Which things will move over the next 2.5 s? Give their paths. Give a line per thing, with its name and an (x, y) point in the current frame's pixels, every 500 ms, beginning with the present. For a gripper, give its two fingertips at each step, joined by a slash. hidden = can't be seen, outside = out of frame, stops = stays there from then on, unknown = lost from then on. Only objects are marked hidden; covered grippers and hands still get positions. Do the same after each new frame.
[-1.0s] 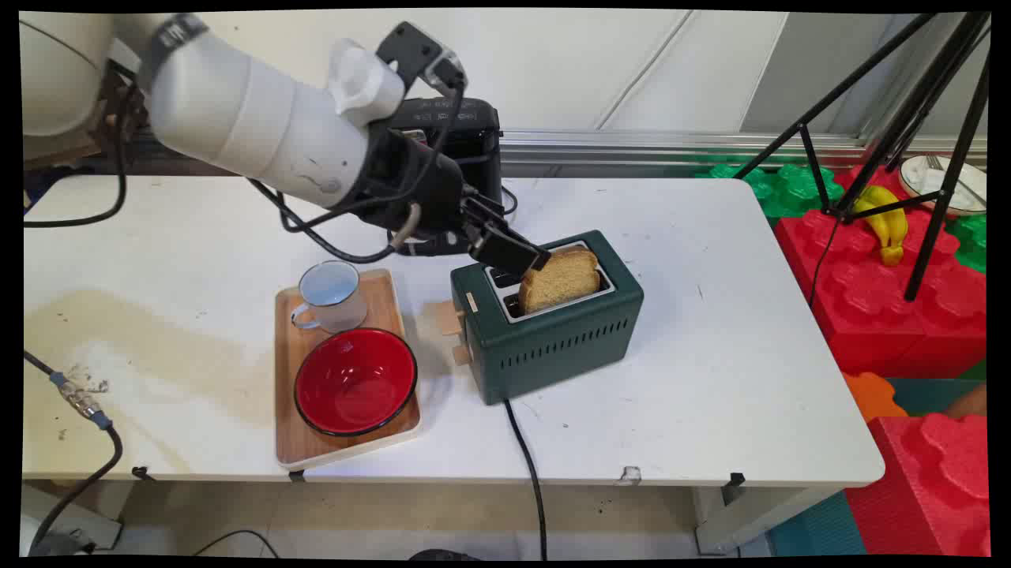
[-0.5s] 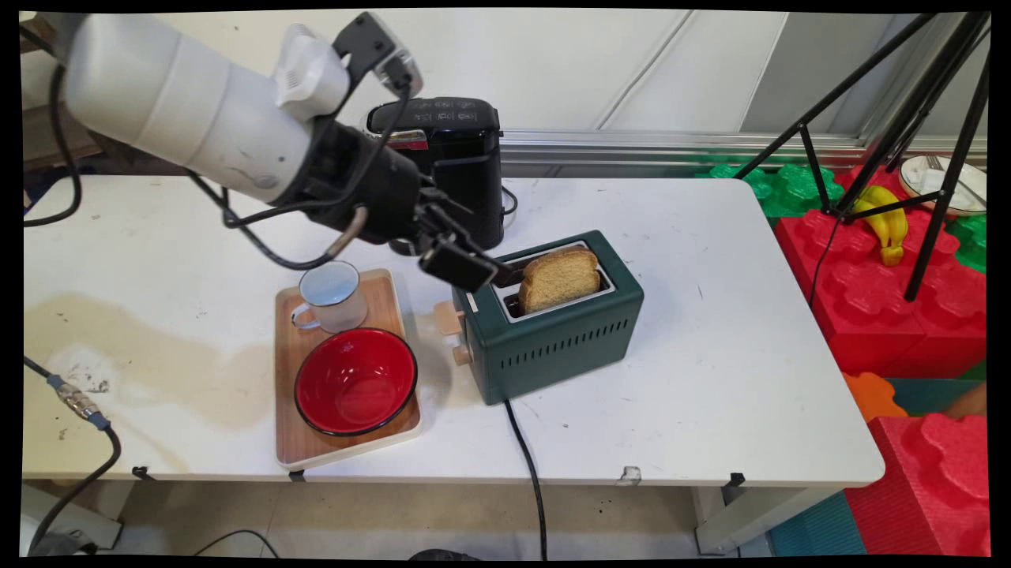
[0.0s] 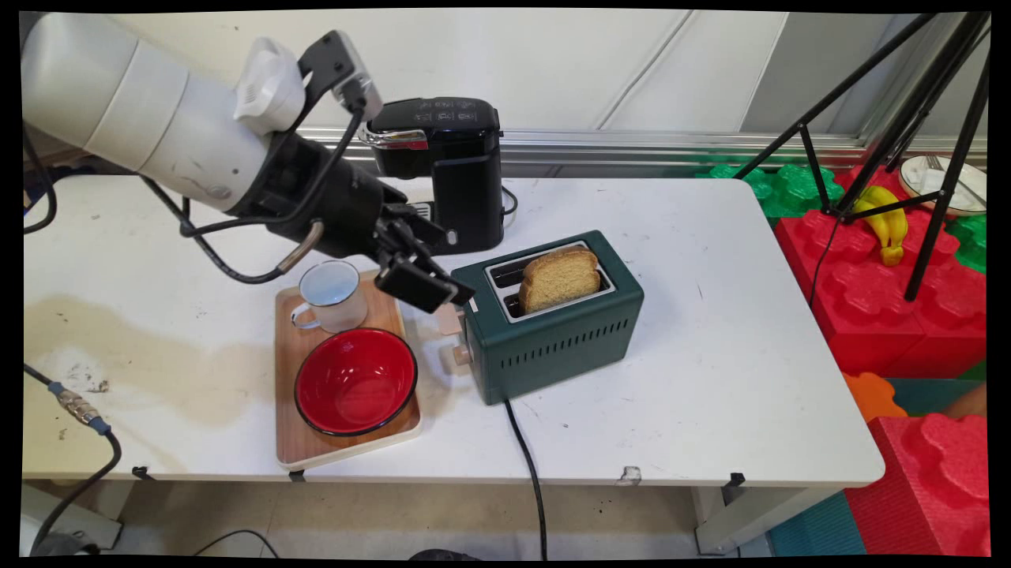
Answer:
black robot gripper: (452, 297)/(472, 295) (436, 299)/(454, 297) (427, 300)/(438, 294) (433, 308)/(440, 300) (440, 313)/(447, 305) (449, 319)/(455, 311)

